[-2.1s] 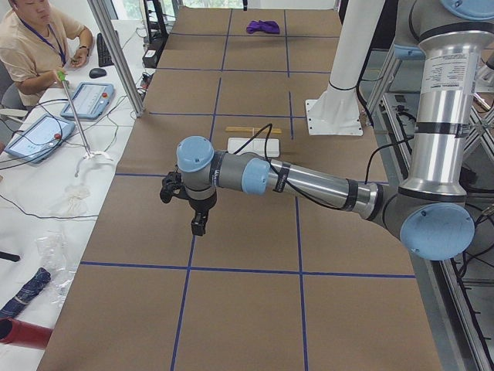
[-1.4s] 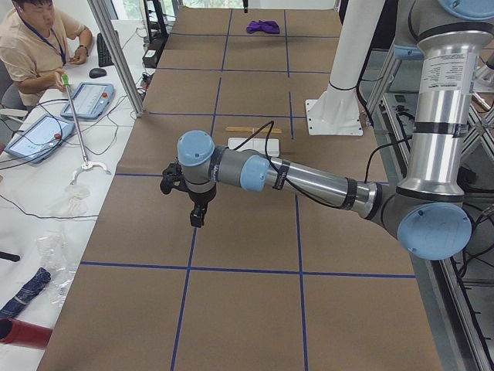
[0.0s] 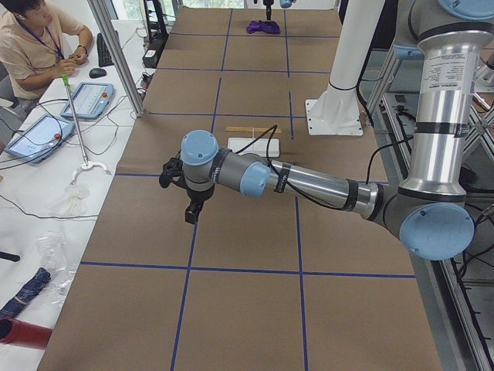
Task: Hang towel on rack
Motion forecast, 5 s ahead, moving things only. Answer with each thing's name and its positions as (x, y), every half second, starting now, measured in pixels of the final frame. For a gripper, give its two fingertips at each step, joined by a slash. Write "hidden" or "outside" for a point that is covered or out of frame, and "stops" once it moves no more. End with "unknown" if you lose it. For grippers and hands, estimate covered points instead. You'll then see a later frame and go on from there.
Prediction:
purple towel: (263, 27) (263, 27) (258, 27) (242, 28) (234, 36) (232, 49) (230, 62) (230, 67) (229, 69) (229, 81) (231, 117)
robot's left gripper: (195, 220)/(206, 196) (195, 220)/(206, 196) (191, 216)/(203, 193) (192, 188)/(200, 165) (202, 135)/(201, 113) (219, 99)/(212, 79) (225, 86)/(216, 67) (231, 83)/(220, 64) (231, 79)/(223, 65) (226, 71)/(225, 71) (226, 77)/(226, 76)
robot's right gripper: (270, 25)/(270, 20) (269, 24)/(269, 24) (262, 13)/(262, 12) (246, 8)/(246, 8) (234, 27)/(234, 27) (234, 46)/(234, 46) (230, 52)/(231, 52) (225, 50)/(225, 50) (224, 50)/(225, 50) (230, 53)/(230, 53) (233, 51)/(241, 53)

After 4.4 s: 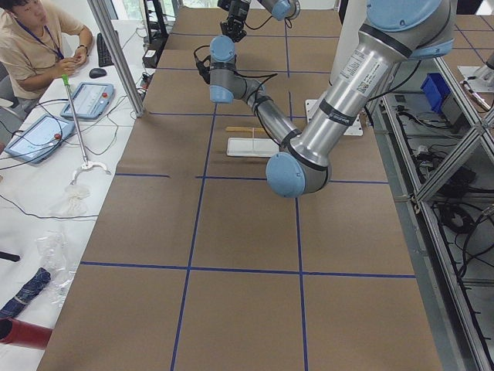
purple towel: (229, 71) (230, 111) (235, 120) (240, 123) (245, 127) (250, 135) (250, 137) stops
robot's left gripper: (226, 72)/(225, 70) (226, 75)/(225, 74) (237, 82)/(237, 81) (248, 94)/(248, 93) (248, 124)/(248, 123) (238, 143)/(238, 143) (233, 154)/(232, 152) (230, 177)/(229, 159) (205, 216)/(215, 196) (186, 246)/(202, 224) (210, 257)/(218, 230)
robot's right gripper: (228, 53)/(228, 53) (232, 51)/(239, 53) (231, 49)/(244, 52) (230, 48)/(242, 51) (228, 47)/(241, 50) (226, 46)/(238, 49) (225, 45)/(237, 48) (225, 45)/(236, 46) (230, 33)/(234, 27) (239, 2)/outside (248, 0)/outside

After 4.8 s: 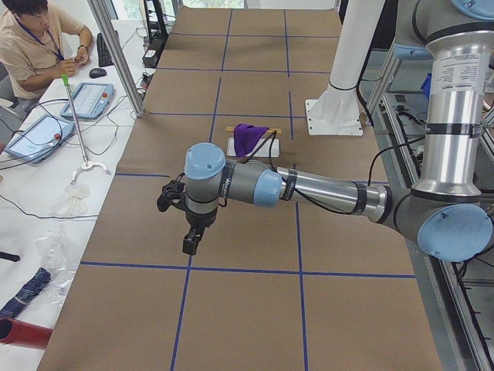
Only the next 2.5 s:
robot's left gripper: (197, 254)/(209, 228) (218, 258)/(225, 231) (214, 257)/(223, 230) (211, 258)/(220, 232) stops
robot's right gripper: outside (250, 4)/outside (249, 8)/(247, 2) stops

